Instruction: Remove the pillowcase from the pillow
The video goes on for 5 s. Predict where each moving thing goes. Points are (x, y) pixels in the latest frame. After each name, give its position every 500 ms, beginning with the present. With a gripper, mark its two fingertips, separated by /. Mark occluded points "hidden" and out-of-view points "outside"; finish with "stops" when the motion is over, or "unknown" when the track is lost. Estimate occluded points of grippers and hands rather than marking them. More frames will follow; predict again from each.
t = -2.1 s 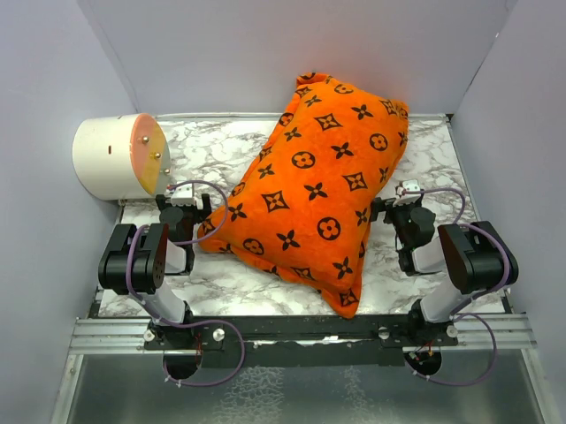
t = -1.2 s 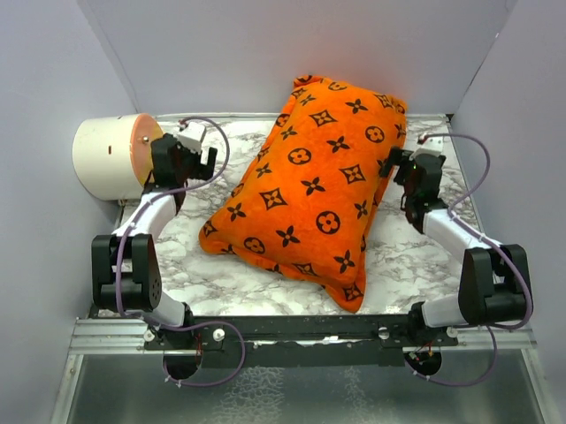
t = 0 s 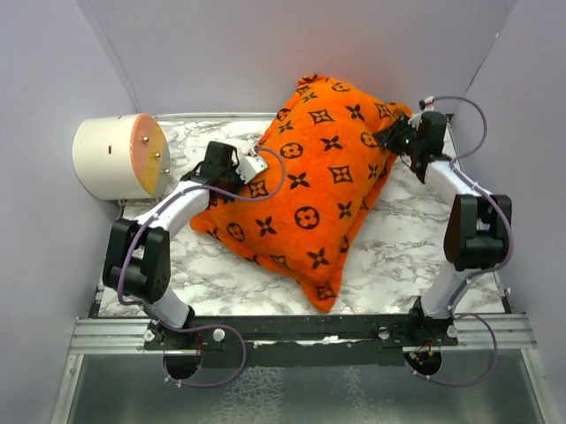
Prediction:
orange patterned pillowcase: (307, 186) (306, 182) (306, 177) (307, 174) (315, 163) (318, 162) (318, 162) (318, 162) (318, 157) (311, 173) (300, 207)
robot's left gripper: (230, 189)/(231, 189) (212, 115)/(225, 126) (210, 193)/(223, 211) (211, 208)/(221, 221) (199, 176)/(213, 190) (191, 204)/(204, 223) (192, 209)/(206, 227) (203, 212)/(214, 223) (211, 195)/(212, 195) (191, 167)/(192, 167) (169, 121)/(171, 122)
robot's right gripper: (372, 137)/(376, 140) (378, 189)/(379, 189) (372, 186)/(387, 192) (372, 174)/(391, 184) (359, 185)/(378, 193) (379, 199)/(407, 209) (382, 209)/(411, 222) (372, 203)/(391, 213) (381, 196)/(383, 196) (400, 189)/(401, 189) (413, 165)/(414, 165)

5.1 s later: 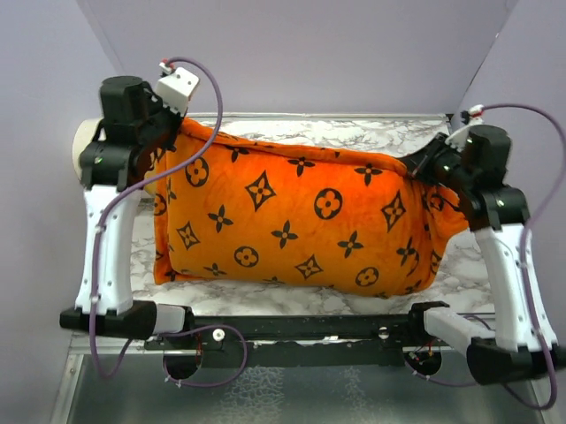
orange patterned pillowcase: (297, 216) (298, 202) (299, 188) (299, 187) (293, 186) (279, 185) (304, 138) (330, 113) (297, 118) (292, 119) (292, 119)
robot's left gripper: (178, 123)/(179, 124) (202, 91)/(225, 107) (252, 136)/(270, 159) (256, 166)/(262, 174) (254, 173)/(256, 176) (257, 182)/(263, 193) (252, 107)/(270, 127) (248, 114)/(267, 134) (216, 83)/(245, 117) (228, 110)/(248, 139) (237, 130)/(253, 152)
robot's right gripper: (399, 160)/(400, 161) (375, 129)/(398, 141) (381, 157)/(407, 171) (388, 182)/(410, 201) (371, 167)/(379, 182) (363, 129)/(364, 130) (347, 47)/(348, 47) (337, 16)/(337, 16) (255, 103)/(255, 102) (259, 103)/(259, 102) (264, 87)/(264, 86)

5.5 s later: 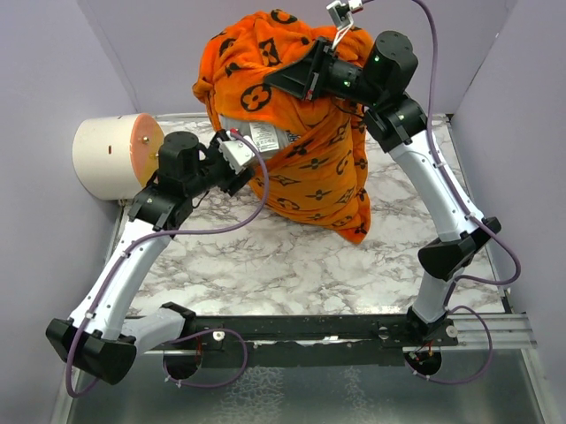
robot's left gripper: (243, 153)/(257, 174) (211, 133)/(234, 163) (220, 106)/(240, 136) (227, 102)/(244, 128) (227, 103)/(243, 125) (230, 88)/(241, 100) (234, 87)/(235, 89) (239, 85)/(241, 86) (239, 80)/(240, 82) (236, 80)/(237, 82) (231, 75)/(233, 77)
robot's right gripper: (265, 77)/(266, 76) (269, 69)/(270, 69) (264, 83)/(265, 83) (258, 89)/(258, 89) (253, 93)/(253, 92) (253, 94)/(253, 93) (259, 92)/(271, 79) (288, 137)/(303, 118) (250, 160)/(264, 141) (248, 163)/(259, 150) (289, 169)/(300, 162)

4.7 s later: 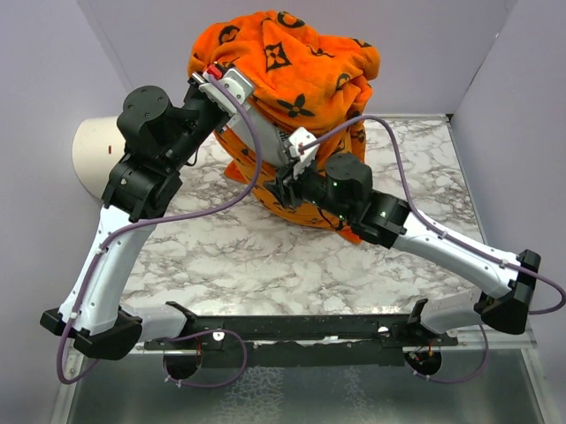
orange patterned pillowcase: (291, 118) (279, 112) (268, 106) (263, 104) (245, 98) (220, 107) (214, 109) (213, 108) (213, 107) (213, 112) (217, 136)
white pillow: (288, 125) (278, 119) (267, 114) (263, 112) (246, 106) (220, 115) (214, 117) (214, 117) (214, 116) (215, 121) (218, 145)
robot's left gripper: (235, 78)/(237, 79) (232, 83)/(234, 84) (235, 98)/(236, 100) (235, 102)/(237, 103) (235, 99)/(237, 100) (217, 87)/(236, 105) (204, 95)/(231, 124) (214, 111)/(236, 142) (212, 94)/(222, 103) (206, 72)/(212, 76) (209, 63)/(215, 67)
robot's right gripper: (266, 182)/(276, 172) (297, 157)/(316, 152) (290, 123)/(321, 114) (281, 120)/(312, 102) (265, 102)/(281, 89) (238, 114)/(240, 112) (228, 121)/(230, 120) (224, 123)/(226, 121) (229, 123)/(231, 122) (226, 138)/(228, 137) (232, 195)/(233, 194)

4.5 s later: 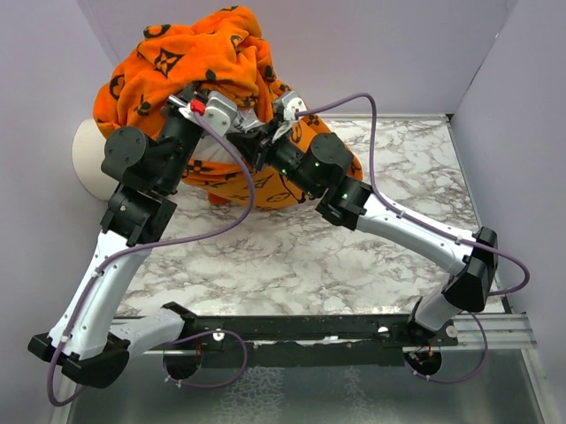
orange patterned pillowcase: (213, 112) (217, 136) (245, 157) (251, 159) (251, 156) (250, 152) (250, 142) (251, 137) (253, 138) (270, 139) (274, 138)
white pillow: (215, 121) (218, 145) (244, 167) (248, 169) (248, 165) (248, 162) (251, 152) (254, 147) (256, 149) (273, 146) (278, 142)
robot's left gripper: (206, 72)/(212, 77) (209, 63)/(215, 67) (233, 79)/(237, 83) (240, 86)/(241, 86) (251, 91)/(252, 92) (238, 87)/(256, 99) (208, 101)/(242, 128) (205, 109)/(225, 125) (198, 112)/(209, 121) (194, 71)/(201, 75) (193, 69)/(199, 73)
robot's right gripper: (226, 138)/(228, 136) (231, 194)/(232, 193) (271, 225)/(272, 223) (274, 205)/(299, 171) (234, 181)/(258, 132) (237, 169)/(243, 155) (260, 148)/(261, 145) (259, 150)/(261, 147) (264, 153)/(266, 151) (295, 152)/(297, 149) (324, 134)/(327, 131)

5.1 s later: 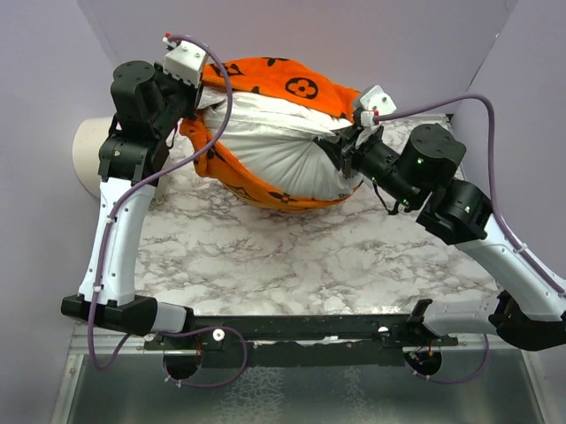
orange patterned pillowcase: (274, 138) (291, 132) (290, 133) (293, 125) (297, 118) (298, 118) (298, 122) (302, 128) (305, 134) (296, 130) (287, 127)
white pillow: (278, 141) (293, 132) (292, 133) (297, 112) (302, 96) (303, 95) (301, 97) (301, 99) (301, 100) (286, 107) (272, 115)
robot's left gripper: (189, 80)/(196, 83) (202, 115)/(209, 119) (195, 111)/(217, 121) (203, 92)/(227, 104) (141, 61)/(187, 77) (202, 96)/(228, 113) (215, 85)/(226, 94) (227, 123)/(227, 123) (230, 141)/(233, 144) (196, 54)/(226, 86) (242, 86)/(263, 119)
robot's right gripper: (322, 133)/(325, 131) (349, 112)/(351, 110) (340, 117)/(342, 116) (330, 81)/(331, 79) (351, 56)/(353, 56) (345, 59)/(348, 58) (336, 67)/(338, 66) (337, 54)/(339, 54) (345, 50)/(347, 51) (338, 33)/(340, 33) (245, 91)/(246, 90)

